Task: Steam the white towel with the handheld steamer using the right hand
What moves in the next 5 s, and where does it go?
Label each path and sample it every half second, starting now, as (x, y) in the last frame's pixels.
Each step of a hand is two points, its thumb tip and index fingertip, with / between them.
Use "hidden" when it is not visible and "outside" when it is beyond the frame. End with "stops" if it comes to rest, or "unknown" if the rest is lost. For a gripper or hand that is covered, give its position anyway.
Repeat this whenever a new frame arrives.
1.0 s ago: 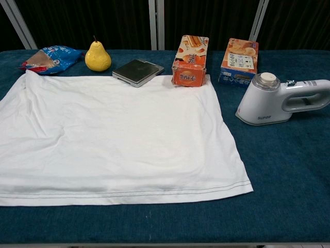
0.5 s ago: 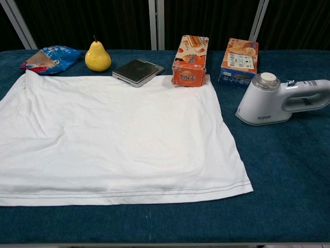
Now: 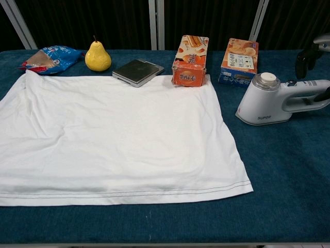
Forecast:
white handheld steamer: (280, 100) (280, 100) (281, 101) (283, 101) (285, 102) (280, 98) (249, 74) (184, 105) (170, 115) (191, 102) (198, 74)
right robot hand: (315, 100)/(299, 78) (305, 109)/(290, 84) (301, 116)/(288, 88) (299, 121)/(293, 93) (299, 123)/(295, 98) (289, 107)/(288, 98) (253, 84)/(251, 74) (189, 110)/(184, 99) (175, 120)/(170, 108) (194, 107)/(191, 97) (201, 82)/(200, 71)

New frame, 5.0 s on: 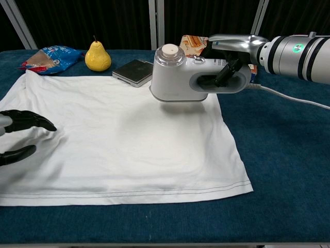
white handheld steamer: (198, 74) (173, 105) (179, 125) (189, 121) (195, 121) (211, 145) (193, 113) (192, 117) (240, 105) (274, 89) (277, 97)
left robot hand: (35, 148)/(56, 130) (47, 156)/(67, 144) (48, 161)/(66, 145) (48, 164)/(66, 146) (48, 164)/(66, 146) (47, 163)/(65, 145) (48, 162)/(66, 145) (48, 162)/(66, 144) (45, 154)/(64, 137) (31, 132)/(52, 114) outside
right robot hand: (201, 82)/(200, 71) (177, 110)/(173, 99) (184, 127)/(177, 114) (195, 125)/(189, 112) (200, 126)/(194, 113) (219, 150)/(210, 135) (199, 120)/(195, 106) (196, 122)/(192, 109) (246, 113)/(244, 101) (284, 100)/(282, 84) (299, 112)/(281, 72)

